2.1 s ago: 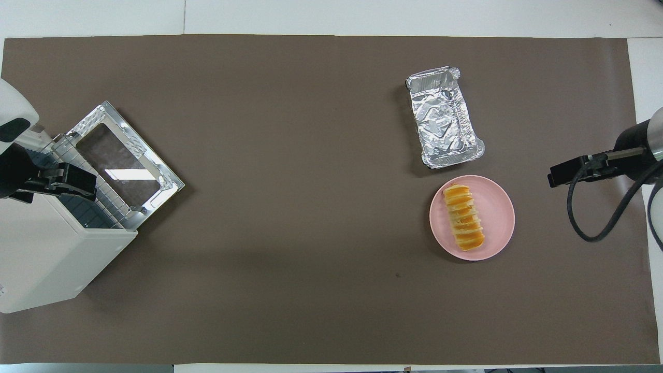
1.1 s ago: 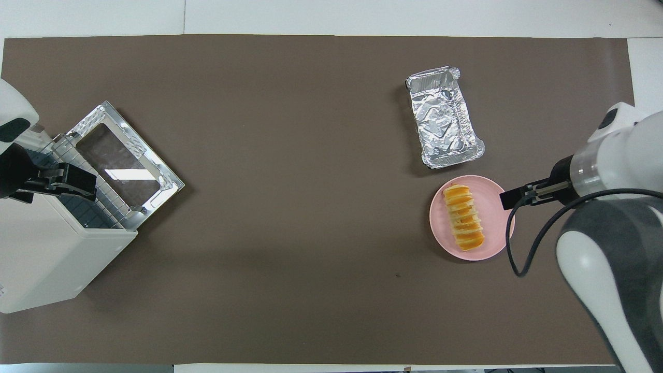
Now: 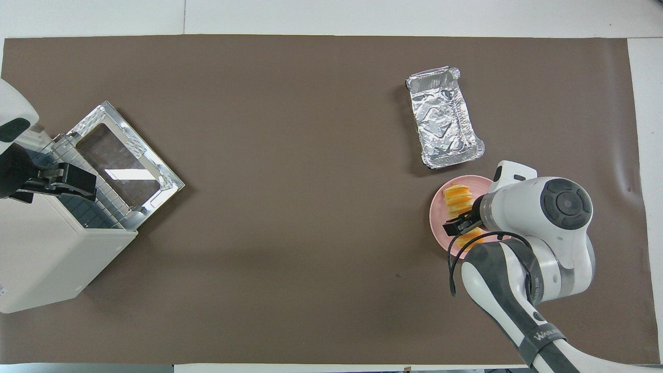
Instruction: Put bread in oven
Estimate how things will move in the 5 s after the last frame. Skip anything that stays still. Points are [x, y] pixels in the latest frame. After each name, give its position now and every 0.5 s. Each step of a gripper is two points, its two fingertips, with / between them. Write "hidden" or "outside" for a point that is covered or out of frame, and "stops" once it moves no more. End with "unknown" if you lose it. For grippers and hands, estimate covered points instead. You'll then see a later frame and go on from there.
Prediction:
golden ridged bread loaf: [464, 218] [465, 216] [466, 215] [469, 208] [473, 180] [462, 134] [441, 114] [436, 122] [436, 126] stops
robot's right gripper: [482, 206]/[450, 223] [484, 210]/[452, 226] [473, 215]/[458, 221] [468, 216]/[464, 218] [480, 182]/[475, 183] [466, 135]/[461, 137] [438, 116]/[433, 117] [436, 125]/[432, 127] [457, 117]/[434, 123] [481, 102]/[451, 112] [466, 113]/[454, 118]

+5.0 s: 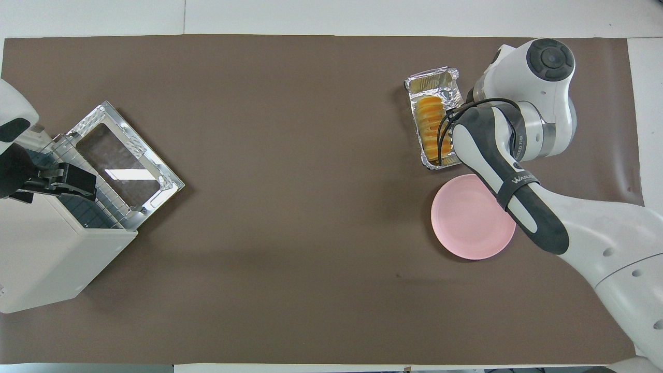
golden ridged bread loaf: [435, 128] [436, 139] [388, 157] [279, 205] [279, 214] [290, 205] [290, 205] [290, 205] [290, 205] [288, 205] [251, 193]
aluminium foil tray: [442, 118] [441, 128] [393, 144] [281, 194] [281, 207] [293, 200] [293, 200] [293, 200] [293, 200] [290, 200] [252, 187]
robot's left gripper: [89, 193]/[29, 196] [89, 193]/[29, 196] [89, 193]/[29, 196] [89, 193]/[29, 196] [89, 193]/[29, 196] [89, 193]/[29, 196] [109, 189]/[49, 189] [276, 176]/[230, 177] [325, 186]/[290, 187] [325, 201]/[309, 201] [303, 188]/[302, 188]
robot's right gripper: [465, 114]/[455, 117] [462, 122]/[462, 122] [425, 131]/[424, 132] [306, 193]/[305, 193] [312, 203]/[311, 203] [322, 200]/[309, 199] [363, 183]/[323, 181] [466, 152]/[421, 160] [557, 152]/[507, 166] [570, 157]/[518, 172] [591, 162]/[539, 173]

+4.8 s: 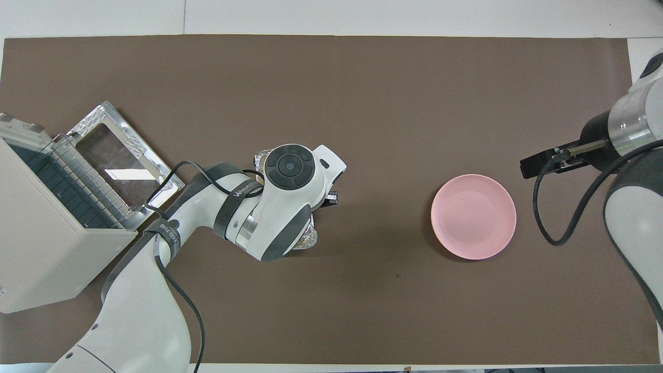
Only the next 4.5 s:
golden ridged bread loaf: [284, 204] [184, 169] [112, 163] [77, 179] [67, 190] [65, 193] [70, 193] stops
aluminium foil tray: [285, 199] [184, 163] [110, 157] [76, 172] [66, 180] [64, 183] [67, 180] stops
robot's left gripper: [310, 201]/[309, 201] [241, 140]/[241, 141] [126, 133]/[125, 133] [100, 154]/[99, 154] [83, 162]/[82, 162] [86, 168]/[85, 168] [93, 160]/[76, 171] [92, 136]/[52, 159] [73, 116]/[27, 138] [45, 167]/outside
robot's right gripper: [580, 158]/[527, 171] [604, 166]/[550, 176] stops

